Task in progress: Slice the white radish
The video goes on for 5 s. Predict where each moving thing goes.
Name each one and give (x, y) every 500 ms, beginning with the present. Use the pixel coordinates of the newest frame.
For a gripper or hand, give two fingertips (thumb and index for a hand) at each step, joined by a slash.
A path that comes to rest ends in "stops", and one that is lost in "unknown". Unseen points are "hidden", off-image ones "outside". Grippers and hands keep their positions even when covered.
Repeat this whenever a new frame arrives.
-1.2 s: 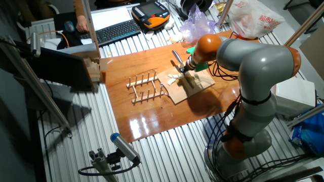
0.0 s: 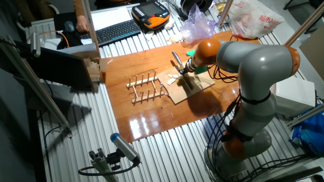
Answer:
steel kitchen knife: (183, 72) (183, 71) (183, 69) (183, 70) (182, 70) (182, 68) (180, 67) (172, 68) (165, 69) (160, 71) (158, 71)
gripper: (182, 74)/(182, 74) (181, 74)/(182, 74) (181, 71)/(181, 71) (181, 71)/(181, 71) (180, 73)/(180, 73) (180, 71)/(181, 70) (179, 69)/(179, 69) (172, 69)/(172, 69) (165, 69)/(166, 69) (159, 70)/(159, 70) (158, 73)/(158, 73)

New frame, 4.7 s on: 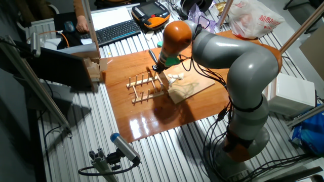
steel kitchen knife: (159, 72) (158, 72) (156, 75) (155, 79) (154, 82) (153, 83) stops
human hand: (88, 28)/(86, 32) (88, 28)/(86, 32) (88, 28)/(86, 32) (88, 28)/(86, 32) (88, 28)/(86, 32) (103, 20)/(102, 24) (119, 17)/(119, 21) (125, 20)/(125, 24) (126, 20)/(127, 25) (125, 21)/(125, 25) (123, 22)/(123, 27)
gripper: (159, 72)/(159, 72) (157, 72)/(157, 72) (156, 75)/(156, 75) (154, 79)/(154, 79) (153, 81)/(153, 81) (153, 82)/(153, 82) (152, 83)/(153, 83) (150, 84)/(152, 84) (149, 82)/(154, 82) (154, 76)/(159, 75) (164, 66)/(164, 66)

